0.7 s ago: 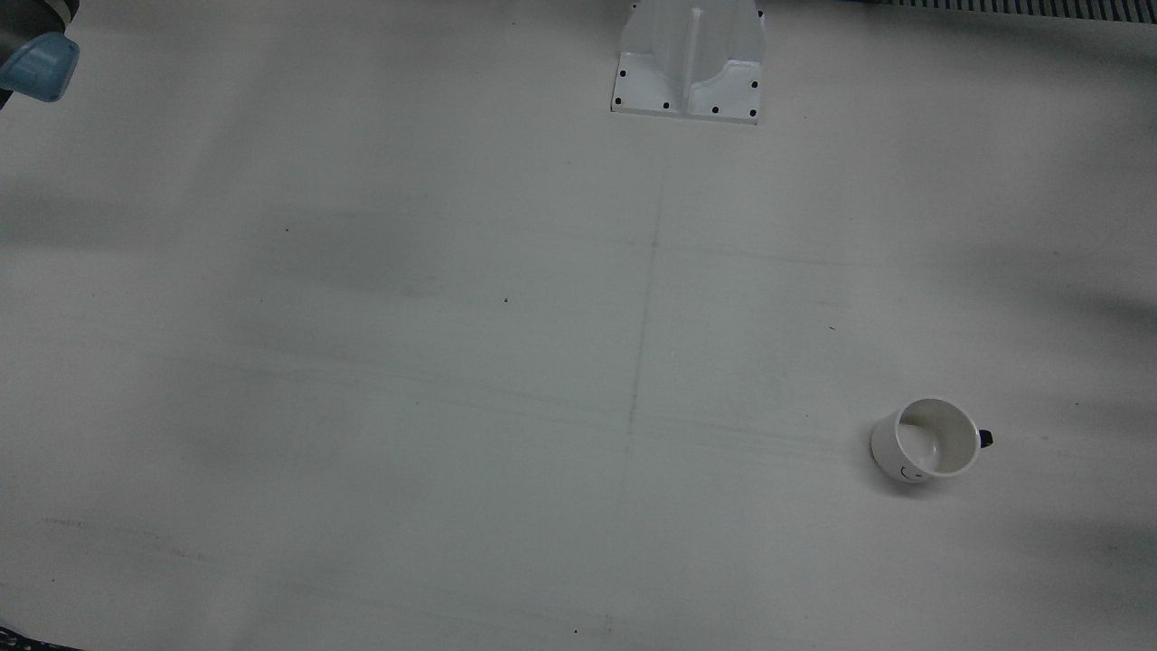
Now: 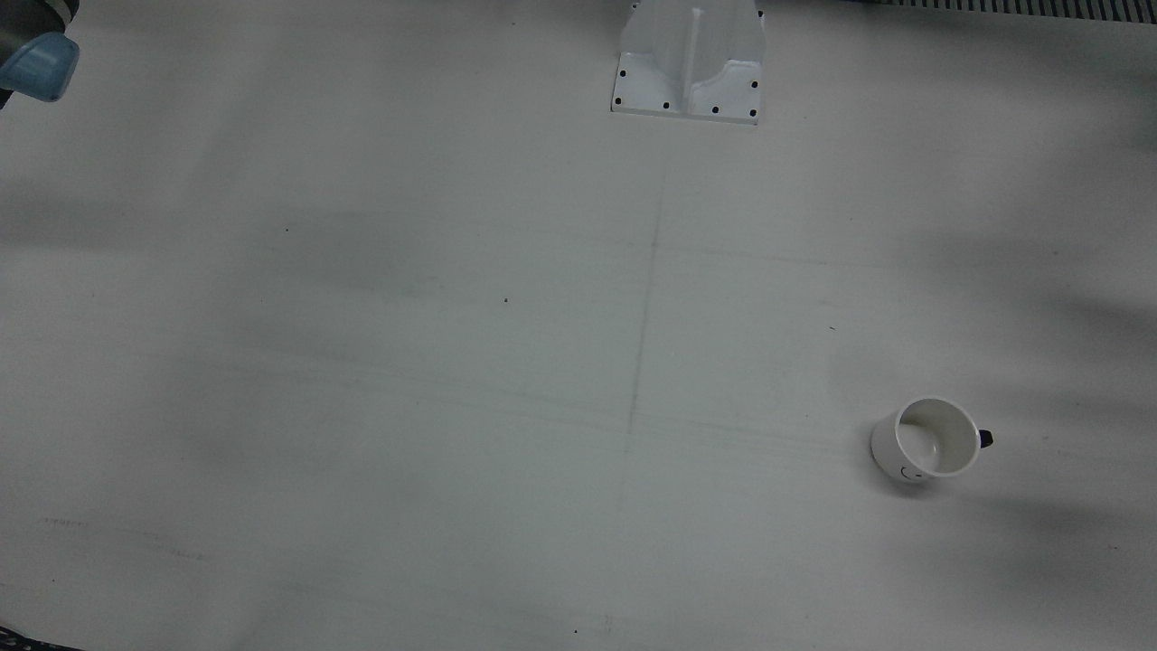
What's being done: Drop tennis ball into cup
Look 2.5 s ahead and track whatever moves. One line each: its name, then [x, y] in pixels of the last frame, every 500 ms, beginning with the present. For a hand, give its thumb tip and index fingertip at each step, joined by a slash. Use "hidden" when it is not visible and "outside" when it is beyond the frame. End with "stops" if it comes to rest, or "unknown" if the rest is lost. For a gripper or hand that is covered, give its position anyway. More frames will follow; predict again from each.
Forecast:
yellow tennis ball: hidden hidden hidden [1025, 397] [972, 417] [927, 434]
white and black robot hand: outside outside outside [966, 363]/[952, 429] [969, 362]/[958, 449] [971, 362]/[964, 465]

